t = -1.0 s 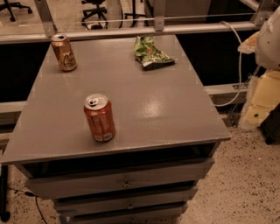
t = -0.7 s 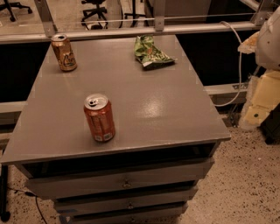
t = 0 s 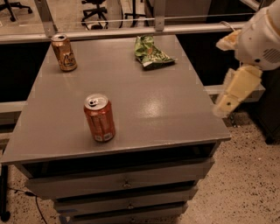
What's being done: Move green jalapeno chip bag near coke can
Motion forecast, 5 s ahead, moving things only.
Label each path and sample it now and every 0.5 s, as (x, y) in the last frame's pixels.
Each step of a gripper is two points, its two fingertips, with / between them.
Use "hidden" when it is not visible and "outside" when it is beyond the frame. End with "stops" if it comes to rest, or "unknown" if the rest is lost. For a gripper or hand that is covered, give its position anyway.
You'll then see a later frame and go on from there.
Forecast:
green jalapeno chip bag: (151, 54) (151, 54) (151, 54) (151, 54) (151, 54) (151, 54) (151, 53) (150, 51) (148, 50) (141, 54) (136, 65)
robot gripper: (217, 114)/(217, 45) (175, 89)/(184, 36) (161, 81)/(174, 33) (160, 78)/(177, 33) (157, 69)/(182, 34) (151, 64)/(175, 38) (147, 61)/(164, 44) (145, 58)/(154, 48) (146, 56)/(151, 49) (143, 57)/(146, 51) (141, 67)/(143, 61)

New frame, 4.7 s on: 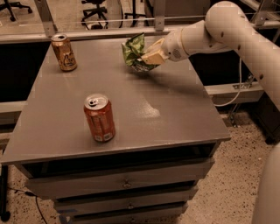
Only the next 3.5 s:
green jalapeno chip bag: (139, 55) (135, 69) (132, 80) (130, 88) (129, 95) (129, 100) (132, 103) (133, 105)
robot gripper: (142, 58)/(145, 52) (140, 72)/(143, 65) (139, 81)/(141, 74) (137, 90)/(139, 82) (136, 96)/(138, 88) (140, 103)/(140, 87) (154, 110)/(149, 75) (164, 115)/(155, 66)

